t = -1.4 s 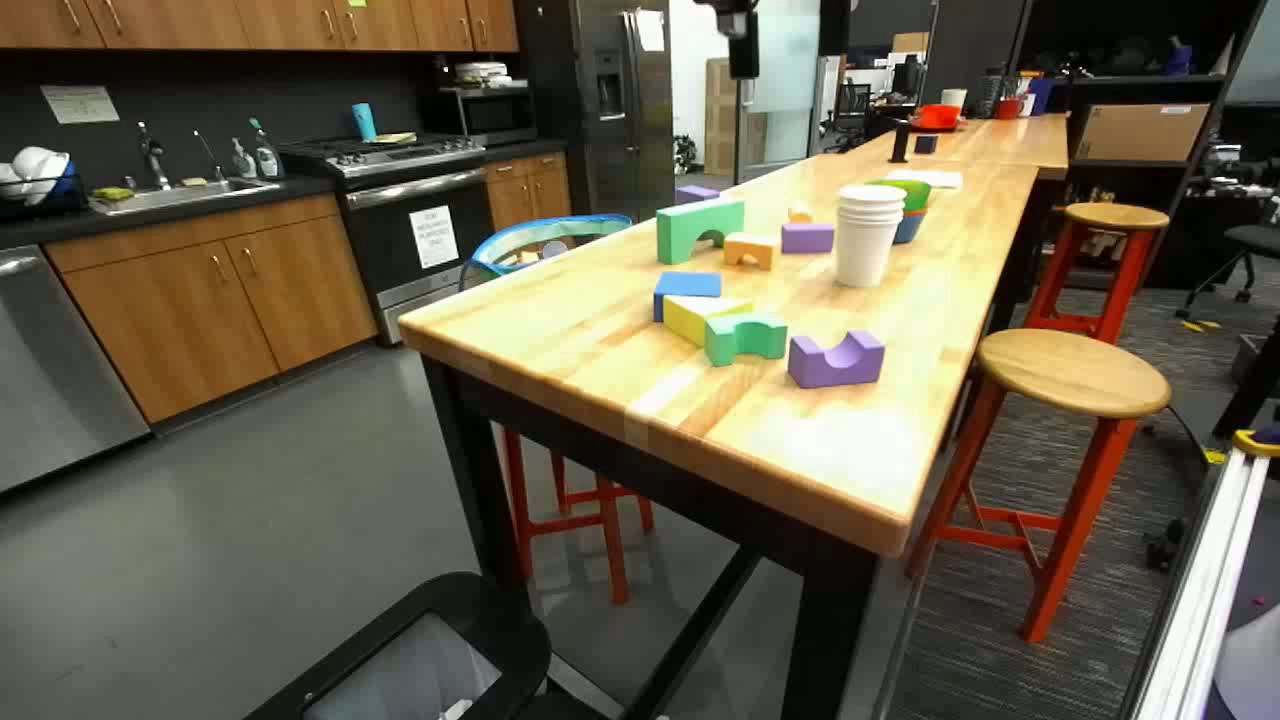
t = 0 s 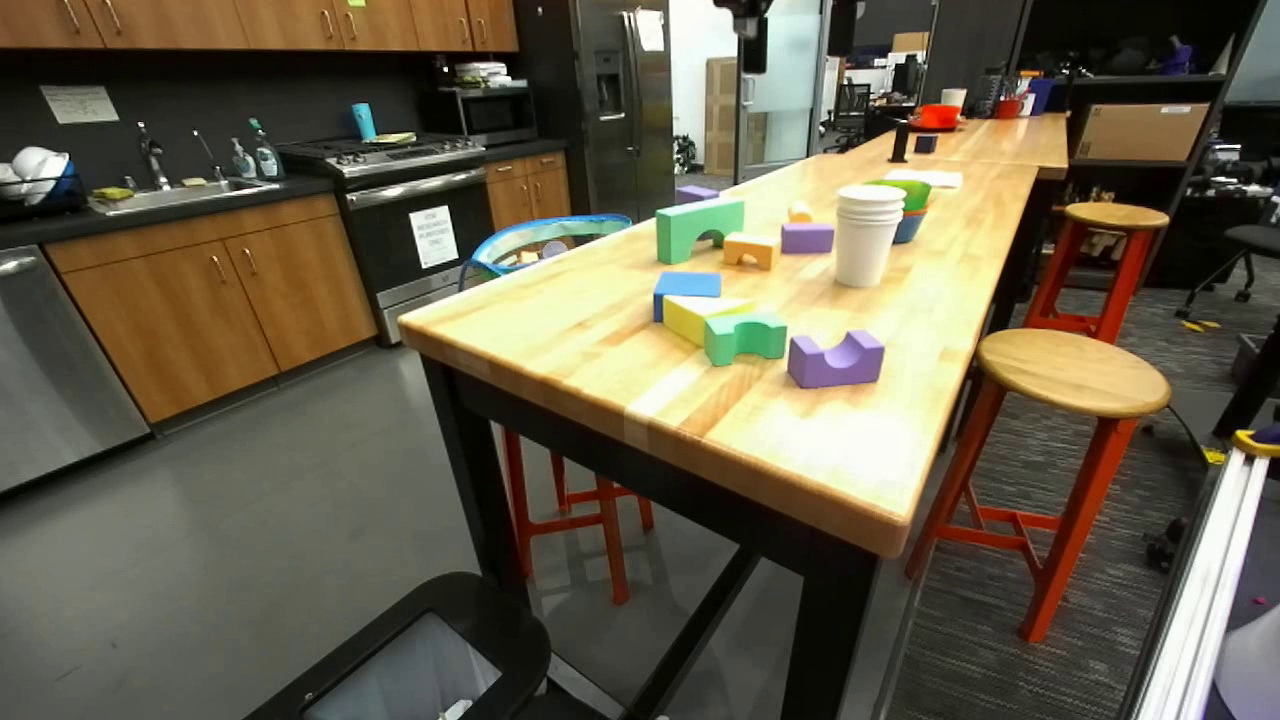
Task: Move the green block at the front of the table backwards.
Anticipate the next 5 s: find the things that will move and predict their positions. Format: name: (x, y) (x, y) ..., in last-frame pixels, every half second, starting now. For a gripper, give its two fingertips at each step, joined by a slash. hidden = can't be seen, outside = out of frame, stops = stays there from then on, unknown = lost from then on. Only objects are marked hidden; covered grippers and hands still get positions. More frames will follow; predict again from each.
robot gripper: (756, 72)/(838, 54) (755, 74)/(837, 57) (753, 76)/(835, 60) (750, 89)/(832, 74) (739, 146)/(822, 132) (729, 202)/(813, 190) (728, 250)/(810, 240) (717, 278)/(797, 268) (714, 282)/(792, 270) (702, 296)/(778, 282) (696, 324)/(772, 310)

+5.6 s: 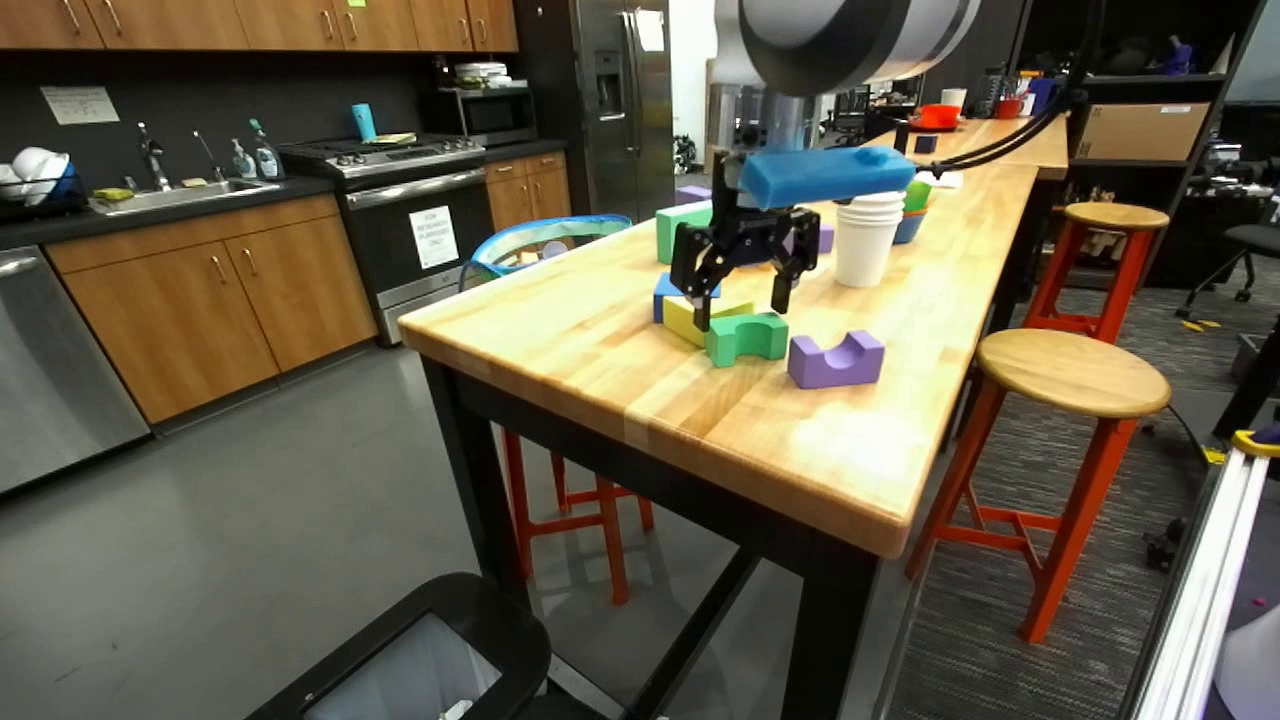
small green arch block: (746, 338) (744, 335) (743, 332) (743, 304) (747, 232) (752, 170) (707, 156) (673, 164) (663, 171) (655, 181) (648, 206)
robot gripper: (702, 330)/(778, 314) (709, 334)/(779, 318) (715, 339)/(780, 323) (722, 316)/(782, 301) (730, 243)/(786, 230) (737, 179)/(786, 168) (694, 163)/(736, 155) (660, 171)/(700, 164) (651, 178)/(690, 171) (643, 182)/(683, 174) (641, 172)/(685, 165)

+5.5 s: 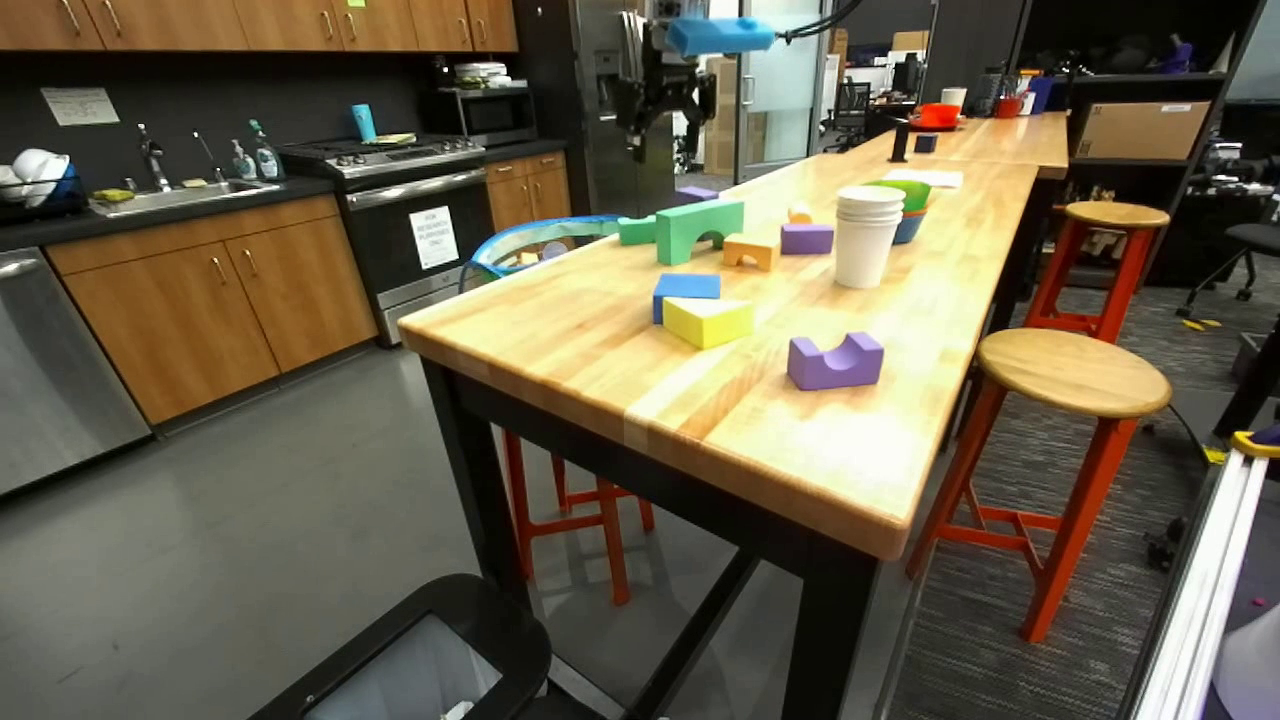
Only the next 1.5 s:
robot gripper: (638, 162)/(688, 156) (671, 137)/(725, 132) (703, 113)/(762, 108) (734, 90)/(796, 86)

